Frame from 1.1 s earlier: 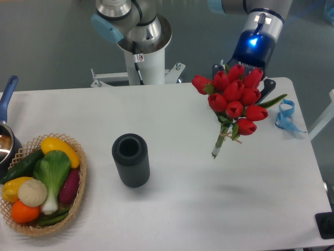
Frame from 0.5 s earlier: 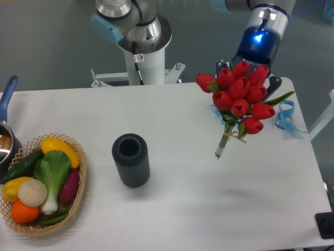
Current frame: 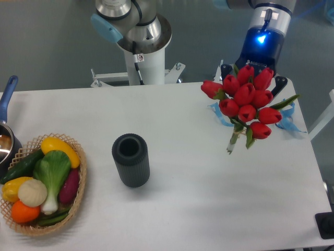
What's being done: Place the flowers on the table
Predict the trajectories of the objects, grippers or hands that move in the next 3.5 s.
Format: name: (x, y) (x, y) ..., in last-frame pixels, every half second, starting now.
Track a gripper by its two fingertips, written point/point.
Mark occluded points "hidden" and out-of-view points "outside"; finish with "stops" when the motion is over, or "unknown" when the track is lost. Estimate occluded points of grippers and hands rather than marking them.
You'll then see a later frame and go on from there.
red tulip bouquet: (246, 104) (232, 130) (217, 156) (217, 174) (217, 186) (217, 191) stops
gripper: (248, 119)/(230, 114) (241, 134)/(225, 130) (233, 147)/(220, 141) (235, 171)/(224, 163) (231, 180)/(220, 172) (235, 184)/(213, 169) (260, 171)/(231, 157) (290, 116)/(258, 101)

